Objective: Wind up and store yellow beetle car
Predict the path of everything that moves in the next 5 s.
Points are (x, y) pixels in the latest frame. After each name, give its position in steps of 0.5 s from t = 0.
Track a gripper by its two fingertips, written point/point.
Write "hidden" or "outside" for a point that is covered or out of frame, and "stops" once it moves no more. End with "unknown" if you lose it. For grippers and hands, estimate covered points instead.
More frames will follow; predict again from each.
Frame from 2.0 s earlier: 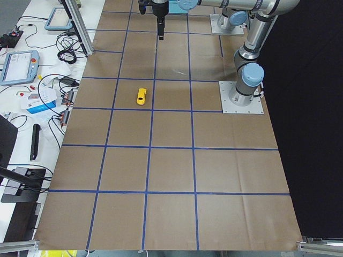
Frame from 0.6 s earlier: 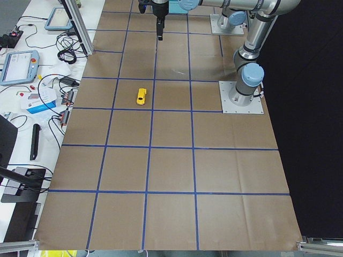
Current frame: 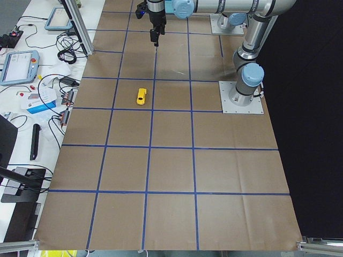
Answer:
yellow toy beetle car: (141, 96) (141, 96) (141, 96) (141, 96) (141, 96) (141, 96) (141, 97) (141, 97) (140, 95) (137, 86) (137, 84)
robot's left gripper: (157, 46)/(162, 35) (144, 58)/(154, 49) (137, 68)/(152, 63) (137, 83)/(152, 81) (136, 88)/(151, 88) (135, 91)/(149, 92) (136, 94)/(149, 94) (137, 95)/(148, 95) (138, 94)/(145, 95) (134, 84)/(140, 85) (136, 81)/(142, 82)

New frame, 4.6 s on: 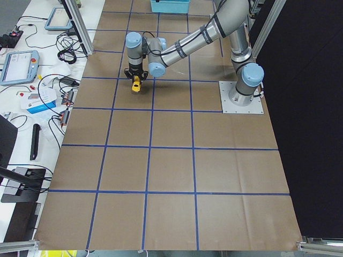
yellow toy beetle car: (136, 84) (138, 85) (139, 85) (139, 86) (139, 87) (139, 88) (138, 89) (138, 92) (138, 95) stops
robot's left gripper: (134, 82)/(141, 83) (136, 81)/(143, 82) (137, 83)/(143, 84) (137, 84)/(143, 85) (137, 85)/(143, 85) (137, 87)/(143, 87) (136, 89)/(143, 89) (136, 90)/(142, 91) (136, 93)/(142, 93) stops

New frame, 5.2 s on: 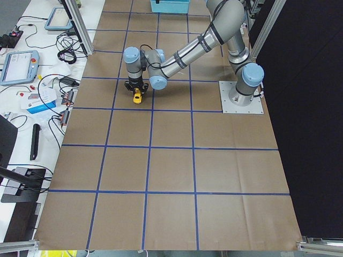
yellow toy beetle car: (138, 96) (137, 97) (137, 98) (138, 97) (139, 93) (140, 87) (142, 81) (144, 74) (145, 66) (147, 60) (148, 56)
robot's left gripper: (135, 94)/(142, 95) (135, 96)/(142, 97) (135, 97)/(142, 97) (133, 95)/(144, 96) (135, 77)/(150, 75) (143, 59)/(157, 52) (149, 49)/(155, 39) (150, 46)/(154, 35) stops

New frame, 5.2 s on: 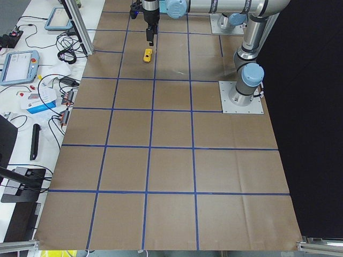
robot's right gripper: (157, 3)/outside (157, 3)/outside (157, 3)/outside (157, 4)/outside (153, 16)/(149, 9) (154, 35)/(146, 29) (158, 47)/(148, 42) (158, 52)/(147, 48) (155, 51)/(144, 48) (154, 53)/(142, 50) (154, 53)/(142, 51)

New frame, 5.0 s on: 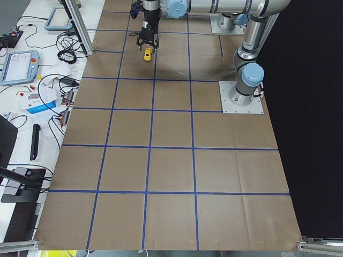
yellow toy beetle car: (148, 55) (148, 55) (148, 55) (146, 43) (144, 30) hidden hidden hidden hidden hidden hidden
robot's right gripper: (154, 53)/(142, 51) (155, 54)/(144, 52) (154, 54)/(146, 53) (151, 51)/(145, 50) (148, 32)/(143, 31) (149, 15)/(146, 12) outside outside outside outside outside

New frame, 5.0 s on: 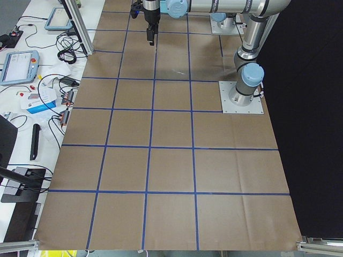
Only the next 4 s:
robot's right gripper: outside outside outside outside outside outside (158, 3)/outside (161, 4)/outside (166, 2)/outside

